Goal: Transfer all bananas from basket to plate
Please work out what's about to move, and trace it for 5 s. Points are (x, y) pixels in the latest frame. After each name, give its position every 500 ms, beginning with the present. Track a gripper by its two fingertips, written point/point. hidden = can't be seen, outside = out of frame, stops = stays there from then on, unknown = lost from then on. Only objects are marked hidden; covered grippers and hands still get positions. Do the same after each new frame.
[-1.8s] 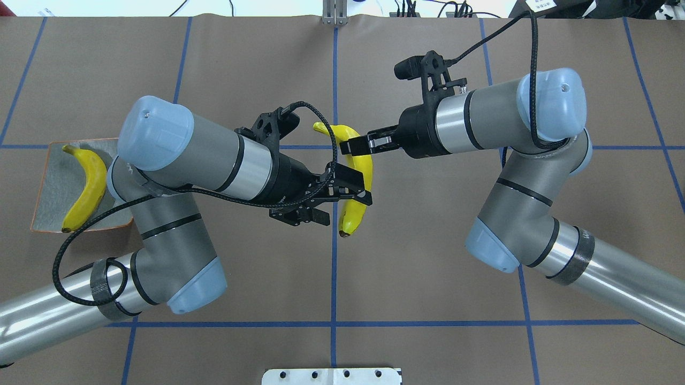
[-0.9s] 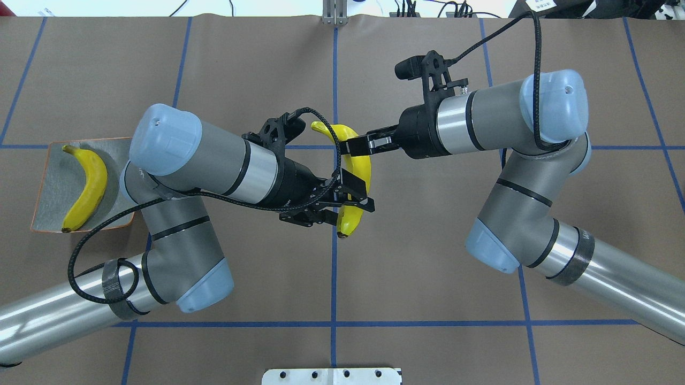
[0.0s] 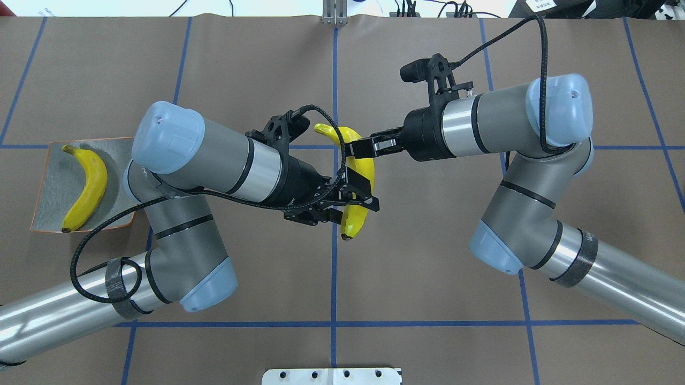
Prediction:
yellow banana with dark tip: (361, 178) (361, 178) (362, 178) (361, 178) (359, 178) (333, 168) (297, 155) (222, 134) (171, 133) (136, 146) (116, 160)
robot's left gripper: (348, 219)/(377, 205) (351, 218)/(380, 205) (358, 217)/(377, 208) (356, 219)/(374, 210) (355, 219)/(370, 211) (344, 212)/(359, 204) (311, 200)/(325, 192) (223, 178)/(236, 168) (166, 177)/(183, 171) (118, 193)/(137, 192) (99, 201)/(118, 201)
robot's right gripper: (344, 151)/(358, 146) (344, 151)/(358, 147) (344, 152)/(358, 147) (340, 152)/(360, 149) (338, 151)/(371, 147) (367, 135)/(399, 133) (450, 83)/(483, 92) (510, 73)/(546, 84) (545, 89)/(584, 94) (550, 93)/(589, 99) (550, 94)/(589, 100)

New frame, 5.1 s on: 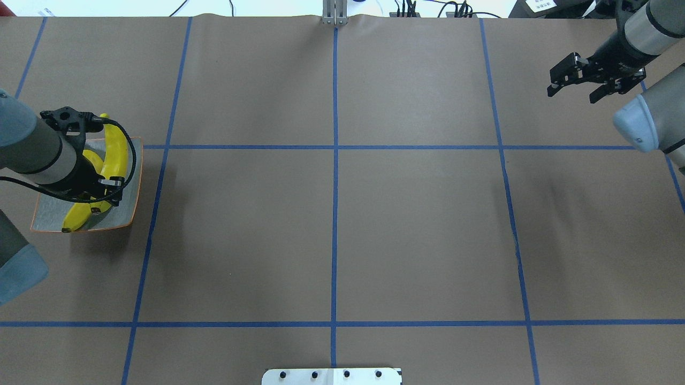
yellow banana with dark tip: (113, 163) (112, 164) (110, 175) stops
robot's left gripper: (99, 202)/(118, 202) (96, 204)/(114, 204) (82, 197)/(116, 200) (78, 180)/(123, 185) (105, 147)/(153, 153) (119, 143)/(167, 148) (131, 150)/(178, 156) (134, 151)/(180, 157) stops
robot's right gripper: (550, 94)/(589, 100) (550, 94)/(589, 100) (549, 94)/(588, 99) (557, 93)/(596, 98) (639, 98)/(678, 94) outside outside outside outside outside outside

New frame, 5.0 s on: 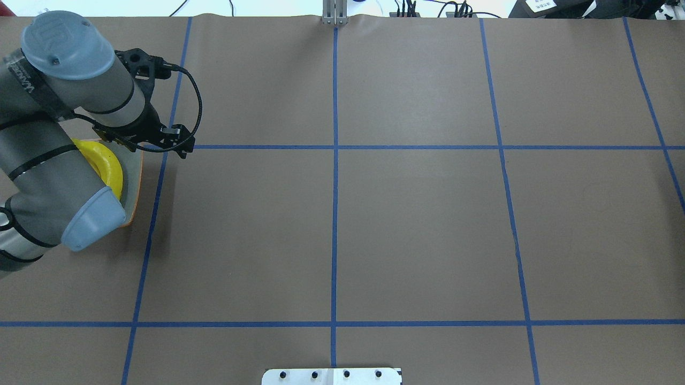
bright lemon-yellow banana: hidden hidden hidden hidden hidden hidden hidden (558, 43) (493, 53) (425, 81) (370, 109)
robot's left gripper: (138, 148)/(184, 155) (138, 148)/(184, 154) (138, 149)/(184, 155) (137, 150)/(183, 156) (137, 151)/(183, 157) (144, 150)/(189, 156) (152, 154)/(196, 160) (154, 156)/(198, 161) (154, 156)/(199, 161) (155, 156)/(200, 160) (176, 161)/(219, 160)
robot's right gripper: outside outside outside outside outside (664, 60)/(668, 67) (603, 36)/(608, 43) (548, 14)/(558, 22) (479, 10)/(494, 18) (407, 52)/(422, 60) (371, 83)/(383, 93)

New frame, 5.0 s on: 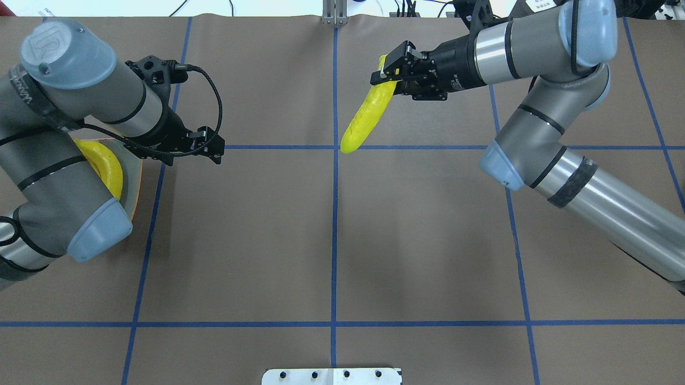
bright lemon-yellow banana: (370, 108) (360, 121) (356, 134) (364, 145) (371, 157) (382, 173) (392, 184) (392, 194) (387, 207) (383, 214) (379, 217)
robot's left gripper: (175, 161)/(218, 160) (204, 169)/(246, 164) (227, 178)/(267, 175) (239, 190)/(274, 191) (258, 175)/(292, 161) (275, 170)/(296, 142) (308, 196)/(325, 162) (345, 216)/(364, 177) (360, 223)/(380, 184) (369, 248)/(391, 211) (375, 259)/(398, 224)
robot's right gripper: (372, 81)/(384, 91) (361, 103)/(371, 112) (354, 107)/(362, 115) (367, 119)/(371, 127) (372, 131)/(374, 139) (385, 142)/(384, 151) (403, 148)/(397, 157) (400, 166)/(390, 175) (398, 175)/(386, 185) (395, 177)/(382, 187) (392, 182)/(379, 191)

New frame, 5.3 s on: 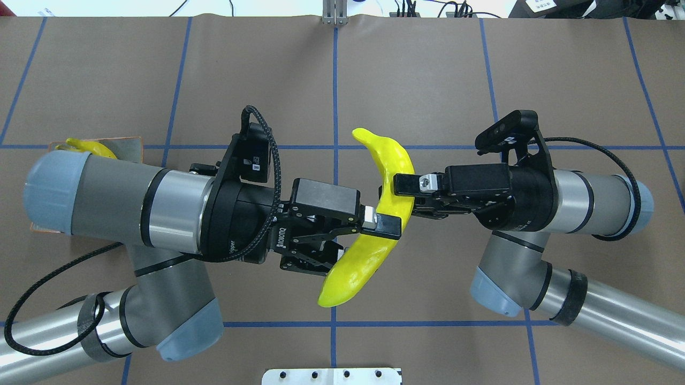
bright lemon-yellow banana: (378, 219) (378, 222) (376, 224) (377, 232) (375, 230) (368, 222) (344, 185) (304, 135) (240, 77) (169, 64) (113, 91)
robot's left gripper: (377, 260)/(400, 227) (388, 256)/(402, 236) (387, 256)/(399, 239) (385, 262)/(397, 245) (385, 261)/(395, 246) (381, 250)/(391, 234) (355, 210)/(364, 193) (312, 152)/(320, 138) (257, 94)/(268, 83) (168, 78)/(183, 73) (102, 120)/(120, 118)
robot's right gripper: (391, 184)/(378, 193) (388, 187)/(376, 197) (386, 188)/(374, 198) (398, 188)/(371, 208) (406, 186)/(374, 212) (421, 179)/(389, 204) (457, 129)/(430, 157) (495, 47)/(495, 80) (540, 60)/(562, 79) (573, 95)/(609, 100) (602, 121)/(641, 117)

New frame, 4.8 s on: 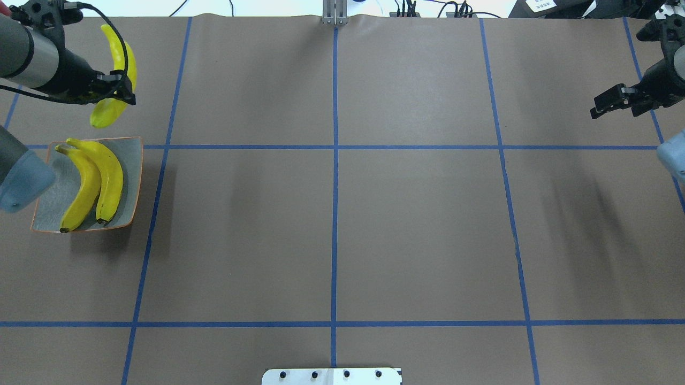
bright lemon-yellow banana: (119, 80) (101, 114) (110, 131) (116, 144) (116, 153) (116, 159) (117, 179) stops
robot's left gripper: (119, 103)/(136, 101) (96, 140)/(114, 137) (109, 156)/(126, 152) (115, 167)/(132, 164) (114, 175)/(131, 172) (112, 182)/(130, 178) (95, 186)/(136, 179) (97, 177)/(140, 172) (110, 166)/(154, 163) (115, 165)/(158, 162) (119, 166)/(163, 164)
robot's right gripper: (593, 115)/(632, 112) (610, 126)/(649, 122) (611, 126)/(651, 122) (610, 124)/(650, 121) (609, 124)/(649, 120) (608, 123)/(647, 119) (611, 122)/(650, 119) (637, 128)/(677, 123) outside outside outside

